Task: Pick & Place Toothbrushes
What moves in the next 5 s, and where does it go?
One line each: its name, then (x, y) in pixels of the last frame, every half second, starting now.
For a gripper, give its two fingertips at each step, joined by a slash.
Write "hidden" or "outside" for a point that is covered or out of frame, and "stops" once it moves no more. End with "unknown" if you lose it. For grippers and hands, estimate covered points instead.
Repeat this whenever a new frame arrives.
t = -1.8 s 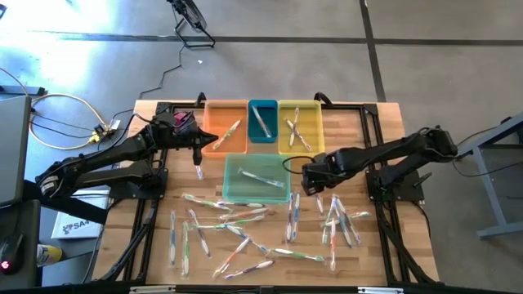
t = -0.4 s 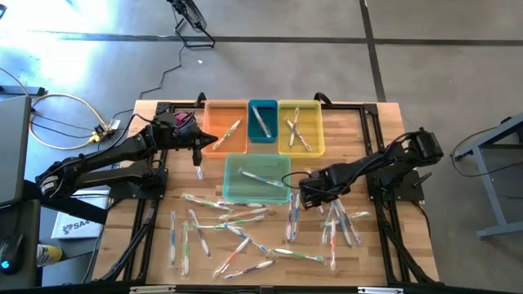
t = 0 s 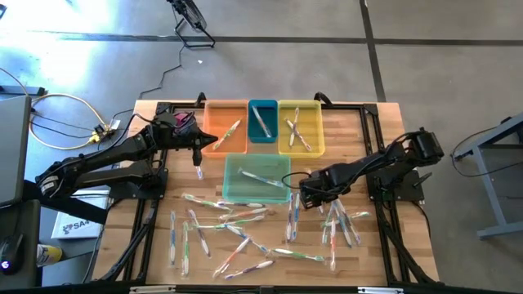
wrapped pink toothbrush: (315, 193) (317, 193) (313, 189) (305, 169) (296, 148) (286, 127) (288, 126) (291, 113) (297, 106) (302, 114) (305, 125)
robot's left gripper: (218, 138)/(218, 138) (218, 138)/(218, 138) (218, 138)/(218, 138) (219, 137)/(219, 137) (220, 125)/(220, 125) (219, 124)/(219, 124) (221, 127)/(221, 127) (225, 129)/(226, 132) stops
robot's right gripper: (317, 205)/(323, 202) (321, 204)/(322, 203) (318, 199)/(318, 199) (312, 183)/(312, 183) (300, 161)/(300, 161) (286, 134)/(286, 133) (284, 129)/(285, 128) (290, 118)/(290, 118) (297, 115)/(298, 115) (304, 123)/(305, 123) (306, 131)/(307, 131)

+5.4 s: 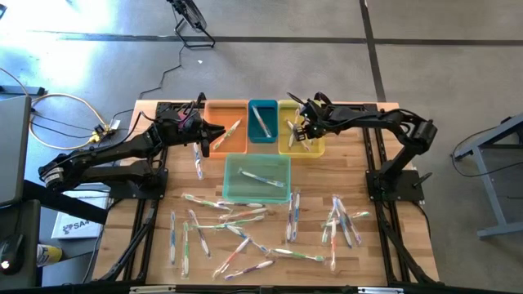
robot's right gripper: (308, 134)/(309, 133) (308, 135)/(308, 135) (306, 138)/(307, 138) (303, 137)/(306, 136) (302, 128)/(306, 127) (292, 142)/(295, 139) (289, 145)/(291, 142) (287, 151)/(288, 147) (286, 153)/(288, 149) (290, 164)/(292, 160) (301, 179)/(303, 176)

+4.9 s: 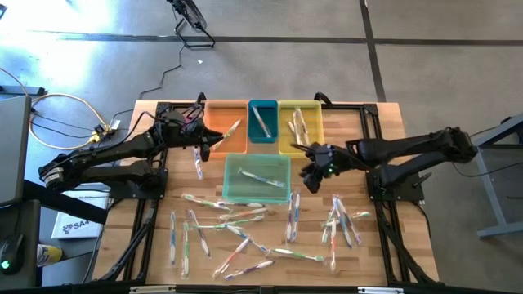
robot's right gripper: (300, 175)/(302, 171) (304, 196)/(307, 193) (317, 210)/(320, 208) (329, 217)/(333, 215) (341, 230)/(346, 227) (342, 230)/(347, 227) (343, 231)/(348, 228) (345, 229)/(350, 227) (343, 229)/(347, 227) (346, 229)/(346, 229) (340, 228)/(340, 228)

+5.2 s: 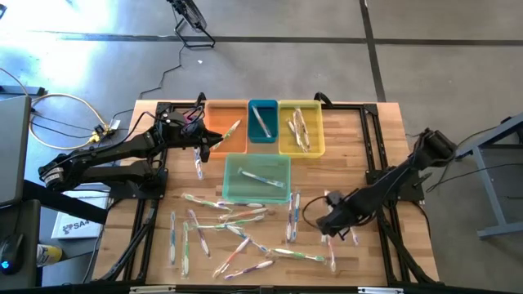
wrapped blue toothbrush: (335, 216) (326, 201) (315, 185) (299, 166) (287, 149) (282, 138) (273, 140) (266, 155) (262, 171) (262, 177) (261, 183)
robot's right gripper: (337, 221)/(337, 221) (329, 207)/(329, 207) (317, 195)/(318, 195) (301, 175)/(301, 175) (286, 152)/(286, 152) (286, 136)/(286, 136) (273, 144)/(273, 144) (267, 155)/(267, 155) (268, 175)/(268, 175) (267, 182)/(267, 182) (268, 190)/(268, 190)

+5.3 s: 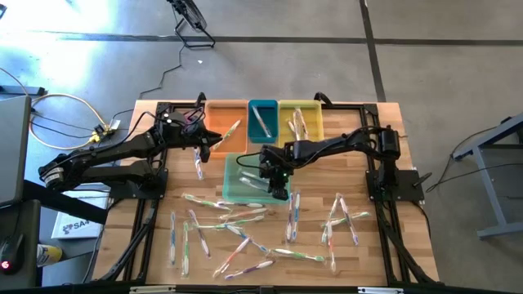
robot's right gripper: (269, 192)/(269, 192) (269, 191)/(269, 189) (269, 189)/(269, 185) (269, 173)/(269, 172) (261, 154)/(261, 154) (253, 147)/(253, 147) (257, 148)/(257, 148) (268, 147)/(268, 147) (283, 146)/(283, 146) (290, 146)/(290, 146) (295, 146)/(295, 146)

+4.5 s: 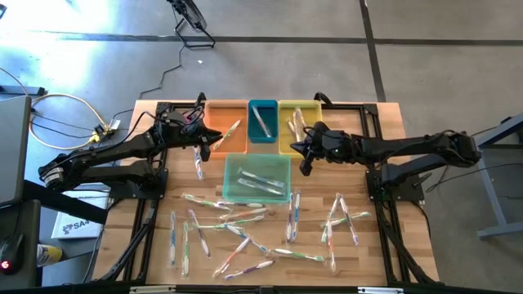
robot's right gripper: (290, 146)/(290, 146) (295, 146)/(295, 146) (299, 147)/(299, 147) (299, 150)/(299, 150) (297, 156)/(297, 156) (304, 161)/(304, 161) (330, 182)/(330, 182) (344, 202)/(344, 202) (350, 205)/(350, 205) (346, 206)/(353, 203) (344, 208)/(350, 205)

